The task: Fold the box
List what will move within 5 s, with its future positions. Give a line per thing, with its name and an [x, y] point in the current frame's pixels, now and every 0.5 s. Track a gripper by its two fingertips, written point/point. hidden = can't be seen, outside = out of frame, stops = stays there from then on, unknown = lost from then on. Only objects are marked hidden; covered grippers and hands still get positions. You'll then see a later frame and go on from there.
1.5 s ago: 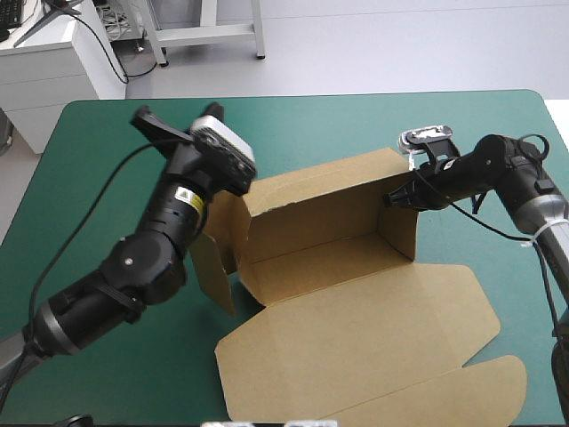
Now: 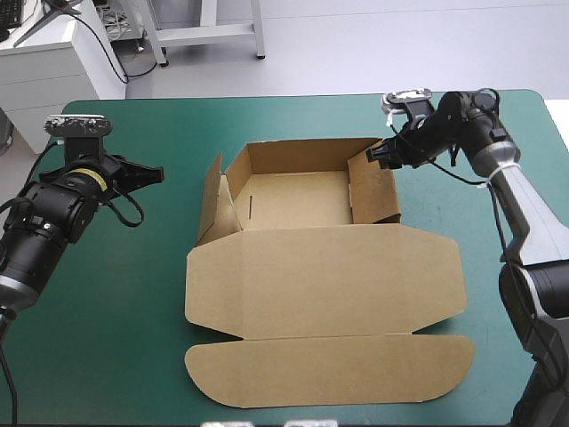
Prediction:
brown cardboard box: [322, 278] [322, 278] [322, 278] [321, 274] [320, 259] [315, 234] [307, 250] [291, 265] [274, 278] [263, 288] [251, 290]
left gripper: [163, 171]/[163, 178] [164, 174]/[164, 181] [165, 176]/[165, 183] [152, 177]/[152, 183] [121, 172]/[123, 178] [140, 170]/[141, 174] [176, 168]/[176, 174] [190, 170]/[190, 176] [186, 192]/[186, 198] [171, 221]/[171, 227] [163, 231]/[161, 237]
right gripper: [373, 158]/[381, 166] [372, 170]/[378, 176] [370, 181]/[375, 185] [372, 185]/[378, 187] [383, 170]/[390, 171] [394, 142]/[401, 143] [372, 155]/[380, 156] [344, 168]/[352, 169] [315, 177]/[324, 177] [294, 185]/[303, 185] [291, 190]/[301, 190]

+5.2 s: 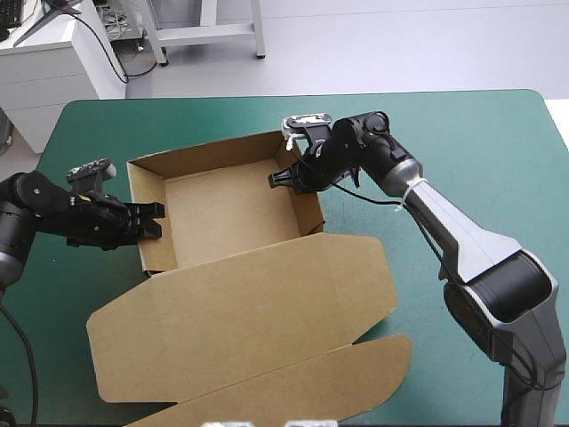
brown cardboard box: [248, 290] [259, 281] [271, 272] [282, 263] [284, 271] [287, 278] [285, 286] stops
left gripper: [160, 230]/[156, 235] [176, 215]/[171, 219] [191, 201]/[185, 204] [207, 187]/[199, 189] [212, 193]/[203, 195] [217, 200]/[208, 201] [222, 210]/[214, 210] [237, 218]/[231, 218] [246, 176]/[239, 177] [247, 131]/[242, 137] [221, 140]/[217, 149]
right gripper: [294, 190]/[304, 190] [315, 185]/[324, 185] [336, 180]/[345, 180] [356, 175]/[365, 175] [357, 182]/[366, 182] [357, 189]/[366, 188] [356, 204]/[365, 203] [344, 206]/[370, 202] [352, 193]/[365, 192] [361, 173]/[369, 173] [362, 164]/[372, 163]

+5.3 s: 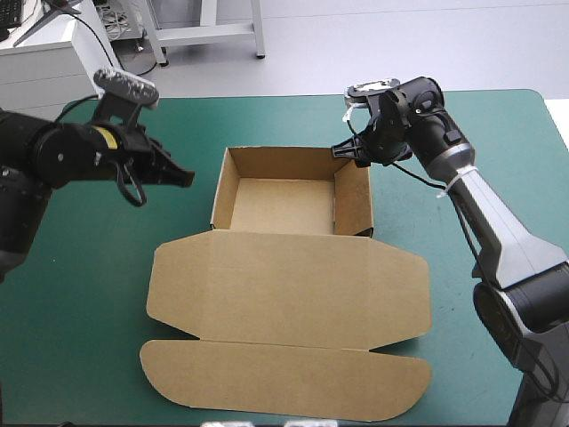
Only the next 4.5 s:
brown cardboard box: [287, 287] [287, 286] [315, 275] [343, 263] [396, 252] [465, 251] [476, 260] stops
left gripper: [193, 175]/[189, 185] [170, 297]/[165, 307] [167, 338]/[161, 349] [163, 377]/[157, 389] [161, 403]/[155, 415] [161, 403]/[155, 415] [162, 403]/[155, 416] [164, 404]/[157, 417] [166, 405]/[159, 418] [170, 407]/[164, 420]
right gripper: [358, 165]/[369, 165] [358, 196]/[372, 193] [386, 188]/[398, 186] [414, 179]/[425, 177] [479, 175]/[487, 175] [563, 181]/[567, 181] outside outside [500, 189]/[500, 198] [450, 359]/[452, 371]

